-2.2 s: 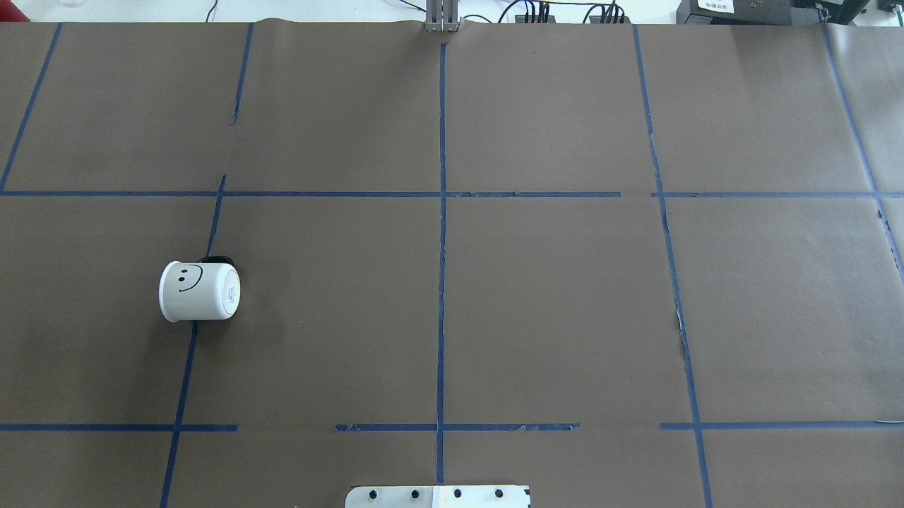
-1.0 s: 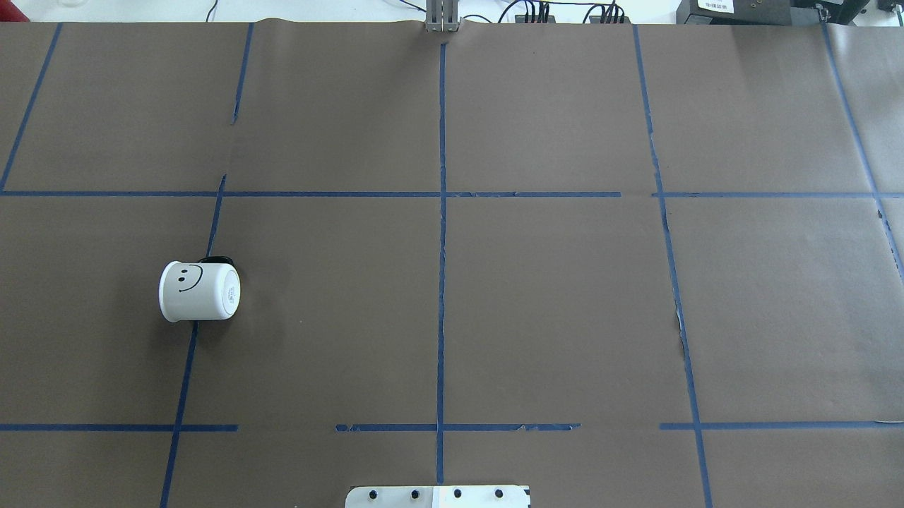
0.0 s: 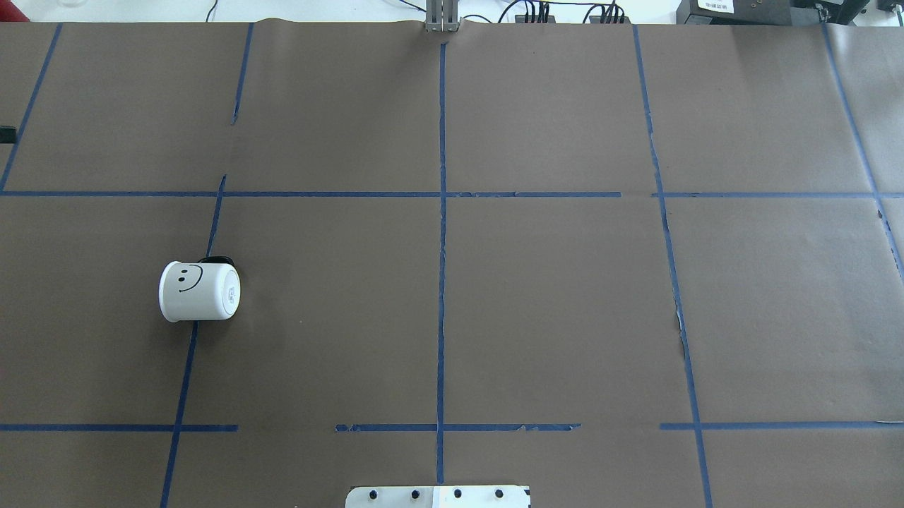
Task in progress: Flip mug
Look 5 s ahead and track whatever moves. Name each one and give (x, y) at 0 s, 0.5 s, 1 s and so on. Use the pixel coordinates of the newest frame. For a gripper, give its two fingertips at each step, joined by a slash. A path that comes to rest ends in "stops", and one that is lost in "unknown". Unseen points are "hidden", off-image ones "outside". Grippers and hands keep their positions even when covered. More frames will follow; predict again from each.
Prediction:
black robot gripper: (16, 133)/(13, 138) (107, 190)/(95, 198) (121, 217)/(109, 241) (148, 182)/(141, 206) (157, 217)/(148, 236) (165, 251)/(154, 265) (178, 277)/(164, 289) (185, 286)/(171, 297) (200, 284)/(186, 294) (203, 283)/(196, 289) (206, 279)/(200, 285)

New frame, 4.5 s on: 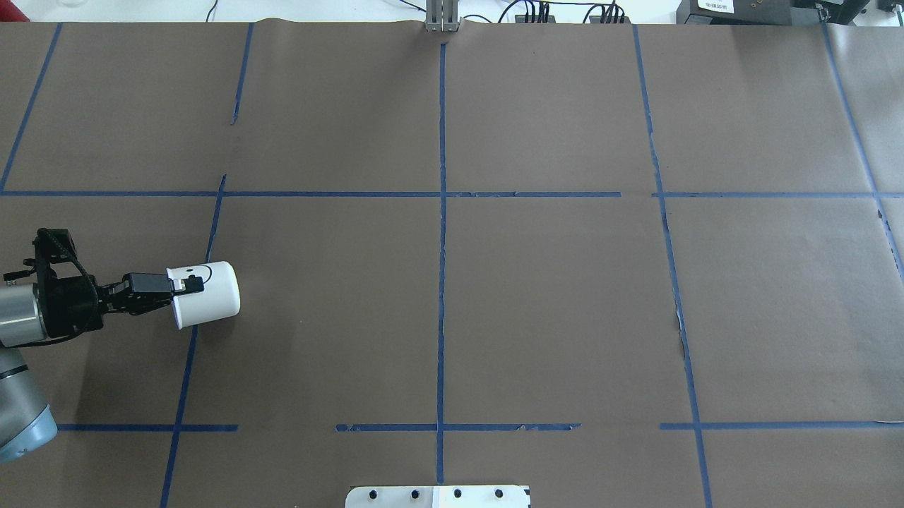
white smiley mug: (203, 294) (207, 289) (223, 272) (280, 246) (344, 219) (403, 227) (430, 266) (435, 281) stops
black robot gripper: (203, 284)/(196, 289) (205, 279)/(199, 285) (227, 260)/(221, 266) (294, 230)/(286, 237) (367, 200)/(359, 207) (417, 210)/(412, 217) (439, 250)/(436, 258) (444, 264)/(441, 272) (448, 263)/(442, 275) (452, 258)/(441, 277) (451, 228)/(437, 249)

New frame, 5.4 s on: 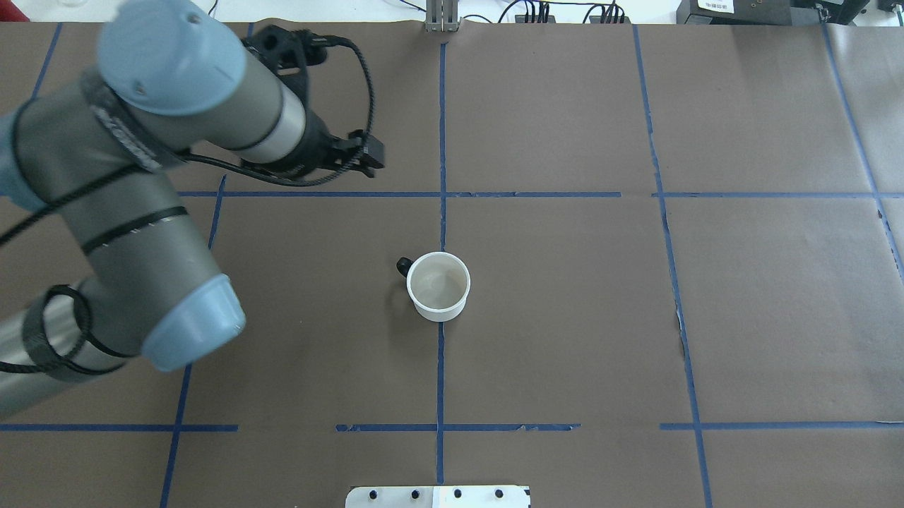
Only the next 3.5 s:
black robot gripper: (379, 152)/(367, 171) (168, 98)/(163, 115) outside outside outside outside outside outside

